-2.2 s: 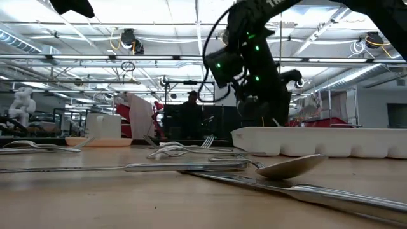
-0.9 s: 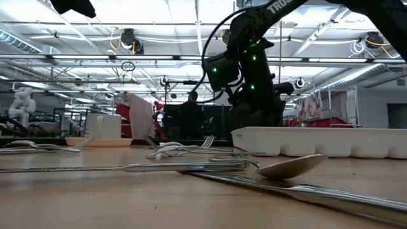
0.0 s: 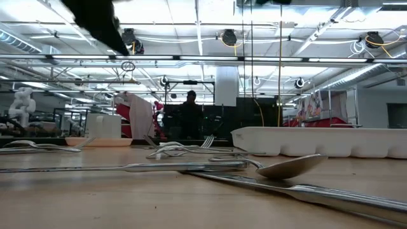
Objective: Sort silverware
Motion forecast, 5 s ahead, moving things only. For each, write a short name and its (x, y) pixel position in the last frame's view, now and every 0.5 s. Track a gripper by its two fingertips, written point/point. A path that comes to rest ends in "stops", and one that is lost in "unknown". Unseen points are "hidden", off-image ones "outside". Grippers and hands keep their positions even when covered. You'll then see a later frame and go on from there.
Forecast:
robot's left gripper: (129, 59)/(128, 58) (157, 100)/(156, 100) (159, 96)/(160, 97) (161, 105)/(161, 106) (159, 136)/(153, 138) (176, 123)/(168, 125) (170, 137)/(159, 139) (171, 138)/(160, 139) (172, 139)/(161, 139) (169, 153)/(158, 154) (161, 154)/(160, 154)
robot's right gripper: outside/(262, 1) outside outside outside outside outside outside outside outside stops

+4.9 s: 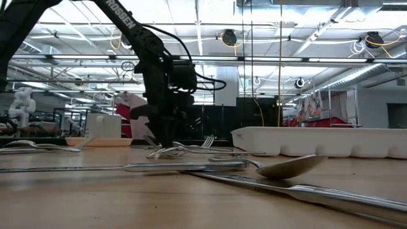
silver table knife: (167, 148) (165, 146) (182, 116) (206, 92) (222, 98) (235, 105) (239, 112) (243, 119) hidden hidden hidden
robot's left gripper: (162, 154)/(161, 154) (157, 148)/(156, 149) (178, 116)/(177, 116) (206, 91)/(205, 92) (233, 90)/(231, 91) (244, 113)/(242, 114) (254, 112)/(252, 113) (255, 135)/(253, 136) (264, 130)/(256, 135) (264, 81)/(261, 86) (143, 11)/(144, 7)

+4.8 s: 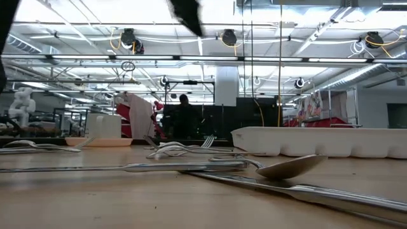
silver table knife: (122, 168) (122, 168) (122, 168) (122, 168) (125, 167) (127, 167) (144, 147) (183, 97) (217, 52) (227, 34) hidden
silver spoon: (270, 167) (270, 167) (270, 167) (270, 167) (274, 167) (277, 167) (281, 167) (283, 166) stops
robot's left gripper: (196, 35)/(198, 35) outside outside outside outside outside outside outside outside stops
robot's right gripper: outside outside/(249, 11) (163, 21)/(165, 40) (113, 73)/(117, 86) (135, 166)/(136, 163) (173, 182)/(172, 181) (140, 109)/(140, 109) (185, 42)/(185, 42) (221, 62)/(221, 62) (224, 19)/(224, 19) outside

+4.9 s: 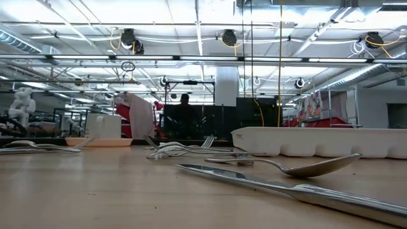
silver table knife: hidden (282, 59) (268, 89) (257, 114) hidden hidden hidden hidden hidden hidden hidden
silver fork: (187, 148) (187, 148) (187, 148) (187, 148) (187, 148) (187, 148) (187, 148) (181, 148) stops
robot's left gripper: outside outside outside outside outside outside outside outside (26, 41)/(6, 28) outside (4, 133)/outside
robot's right gripper: outside (287, 37)/(287, 37) (254, 91)/(254, 91) (253, 116)/(253, 116) (254, 124)/(254, 124) (248, 138)/(248, 138) (246, 138)/(250, 140) (228, 78)/(239, 85) outside/(254, 0) outside outside

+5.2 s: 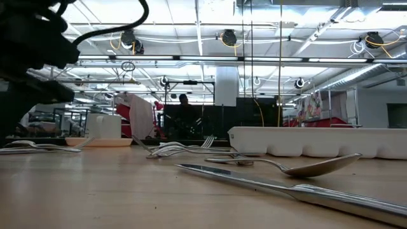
silver fork: hidden hidden (31, 139) (100, 124) (194, 77) (234, 84) (258, 102) (270, 115) (268, 120) (266, 124) hidden
robot's left gripper: outside outside (23, 145)/(20, 144) (122, 94)/(122, 94) (192, 51)/(192, 51) (225, 68)/(225, 68) (245, 73)/(245, 73) (250, 96)/(250, 96) (250, 104)/(250, 104) (257, 106)/(257, 106) (266, 102)/(265, 102)

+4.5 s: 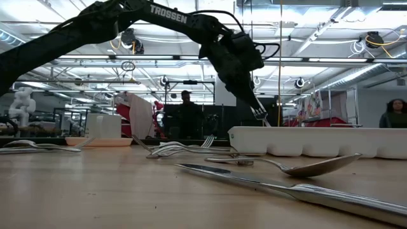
robot's left gripper: (257, 106)/(257, 106) (266, 102)/(265, 102) (259, 84)/(261, 81) (181, 8)/outside outside outside outside outside outside outside outside

